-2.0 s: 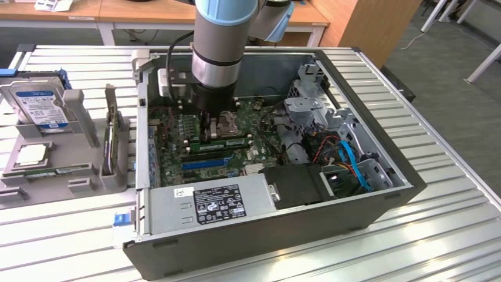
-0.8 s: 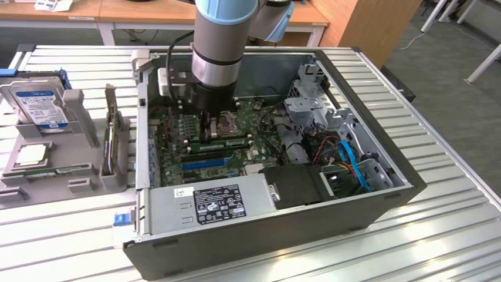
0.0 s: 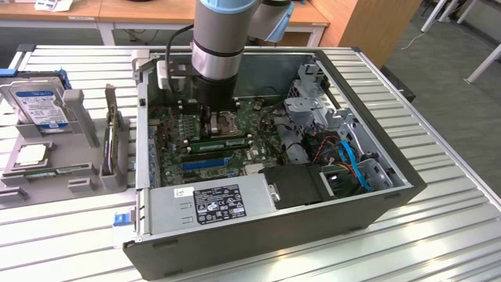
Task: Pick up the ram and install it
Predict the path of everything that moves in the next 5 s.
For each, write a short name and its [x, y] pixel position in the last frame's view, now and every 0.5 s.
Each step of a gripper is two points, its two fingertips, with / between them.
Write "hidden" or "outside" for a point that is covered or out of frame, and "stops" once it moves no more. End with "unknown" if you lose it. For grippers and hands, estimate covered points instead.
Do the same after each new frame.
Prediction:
robot gripper: [213, 136]/[212, 132] [213, 133]/[212, 130] [214, 130]/[213, 127] [214, 127]/[213, 124] [214, 123]/[213, 120] [214, 119]/[213, 116] [214, 114]/[213, 111] [214, 109]/[214, 106] [215, 104]/[214, 101] [215, 99]/[214, 96] [215, 94]/[214, 91]

